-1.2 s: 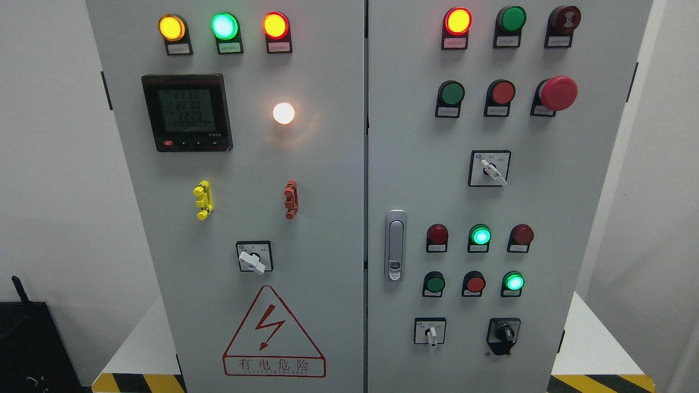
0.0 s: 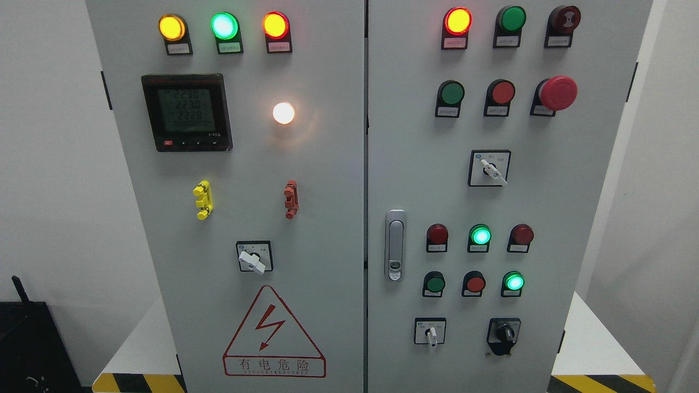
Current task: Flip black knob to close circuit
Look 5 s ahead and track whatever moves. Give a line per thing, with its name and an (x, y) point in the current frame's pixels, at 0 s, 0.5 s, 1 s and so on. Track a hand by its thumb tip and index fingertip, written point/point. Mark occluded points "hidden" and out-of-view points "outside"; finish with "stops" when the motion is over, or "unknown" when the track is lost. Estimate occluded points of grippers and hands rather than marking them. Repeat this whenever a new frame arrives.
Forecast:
five-fingered robot hand: outside outside outside (520, 392)/(567, 389) (512, 389)/(558, 376) (501, 377)/(545, 359) (497, 366)/(540, 350) (498, 360)/(540, 346) (498, 353)/(540, 342) (501, 350)/(545, 341) (510, 350)/(553, 341)

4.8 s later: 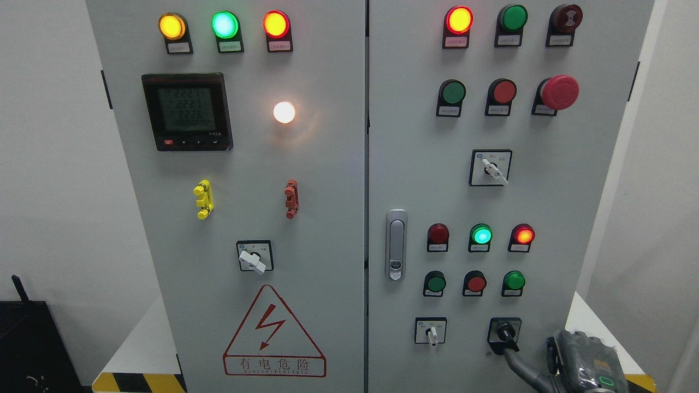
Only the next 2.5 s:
five-fingered robot hand: (508, 350)/(550, 341) (513, 349)/(559, 342) (498, 361)/(542, 353) outside outside outside

